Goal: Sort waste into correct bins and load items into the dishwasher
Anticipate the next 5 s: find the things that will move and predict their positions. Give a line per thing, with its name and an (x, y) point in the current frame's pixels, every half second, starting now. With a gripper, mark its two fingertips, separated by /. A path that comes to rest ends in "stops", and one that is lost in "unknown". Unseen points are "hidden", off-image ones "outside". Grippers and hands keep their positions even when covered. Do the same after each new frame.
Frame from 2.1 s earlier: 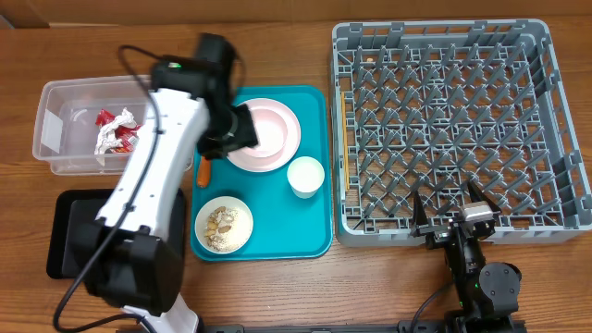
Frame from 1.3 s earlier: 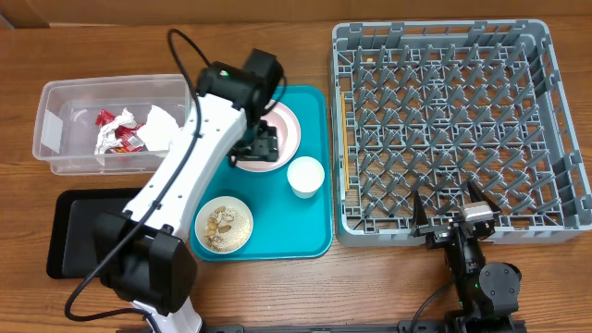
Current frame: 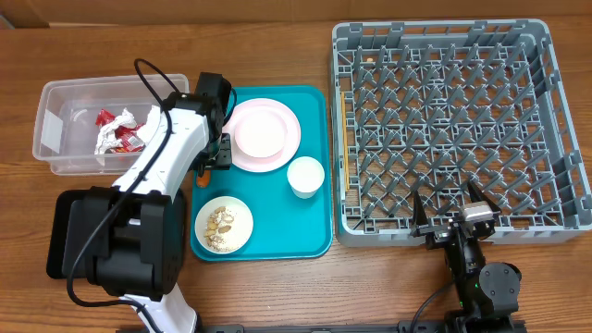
orange carrot: (204, 160) (204, 160) (203, 160) (203, 160) (206, 160) (210, 160) (212, 161) (212, 162) (208, 154) (162, 156) (111, 189)
robot's left gripper: (192, 166)/(215, 165) (195, 164)/(218, 162) (196, 167)/(219, 165) (198, 167)/(220, 166) (201, 168)/(219, 166) (203, 167)/(218, 166) (206, 167)/(215, 166) (214, 171)/(222, 171) (219, 164)/(227, 164) (162, 156)/(171, 151) (100, 201)/(105, 191)

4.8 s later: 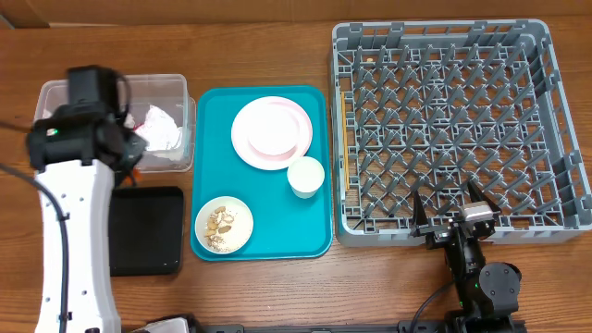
orange carrot: (113, 165) (108, 218) (122, 228) (125, 228) (125, 228) (125, 228) (125, 228) (125, 228) (127, 221) (126, 208) (125, 205)
robot's left gripper: (113, 171)/(120, 163) (107, 229)/(110, 220) (120, 235)/(124, 219) (107, 226)/(121, 192) (127, 192)/(130, 188) (135, 225)/(135, 225) (132, 250)/(132, 250) (132, 254)/(133, 249) (128, 240)/(129, 234) (130, 213)/(130, 213) (160, 192)/(160, 192)

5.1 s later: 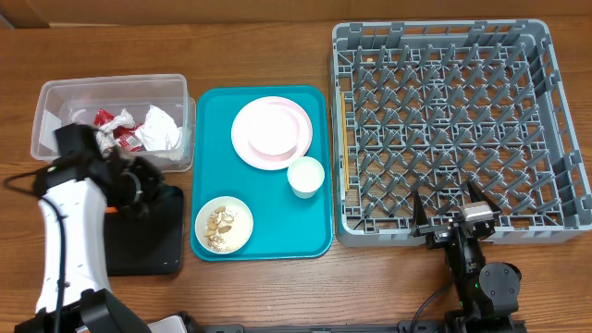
robot's left gripper: (172, 190)/(173, 190) (235, 192)/(236, 192) (253, 201)/(255, 200) (248, 198)/(255, 197) (248, 199)/(255, 197) (248, 207)/(255, 206) (242, 212)/(254, 209) (242, 215)/(254, 212) (244, 220)/(256, 216) (244, 224)/(255, 221) (247, 222)/(253, 220)

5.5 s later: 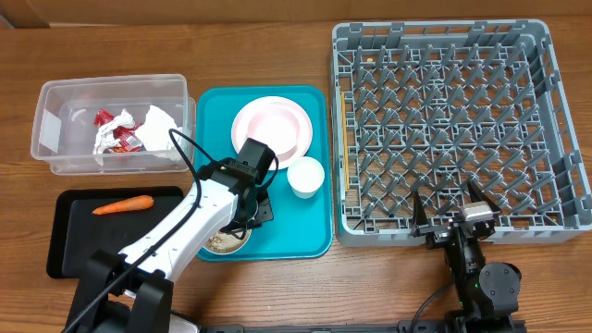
white bowl: (223, 226) (222, 225) (203, 220) (172, 216) (141, 213) (135, 210) (129, 206) (125, 207) stops
rice and peanut scraps: (223, 228) (222, 228) (203, 223) (172, 220) (141, 216) (135, 215) (129, 214) (128, 228) (127, 241) (130, 248) (132, 249)
robot's left gripper: (250, 221)/(250, 221) (249, 221)/(249, 221) (241, 214)/(241, 214) (192, 201)/(192, 201) (159, 194)/(159, 194) (130, 182)/(130, 182) (138, 191)/(138, 191) (150, 194)/(150, 194) (126, 201)/(126, 201) stops

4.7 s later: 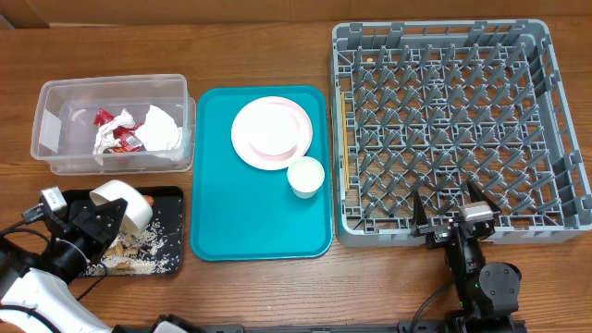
white bowl: (121, 207) (122, 204) (122, 201) (123, 199) (124, 198) (123, 197) (125, 197) stops

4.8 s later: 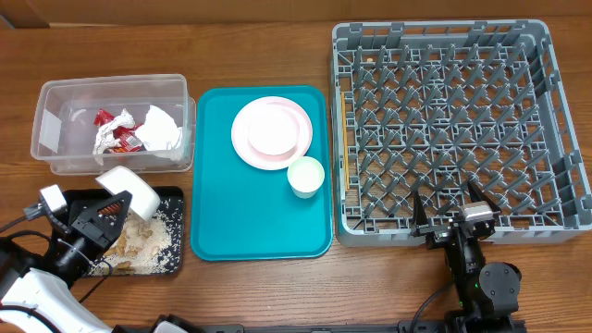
white bowl: (128, 193) (126, 193) (125, 192) (125, 189) (119, 191) (110, 194) (104, 197) (104, 200) (110, 200) (105, 195) (105, 194)
robot's left gripper: (128, 193)/(128, 193) (126, 192)/(126, 192) (127, 194)/(127, 194) (127, 192)/(127, 192) (120, 194)/(120, 194) (109, 199)/(109, 199) (105, 201)/(105, 201) (102, 202)/(102, 202) (108, 203)/(108, 203) stops

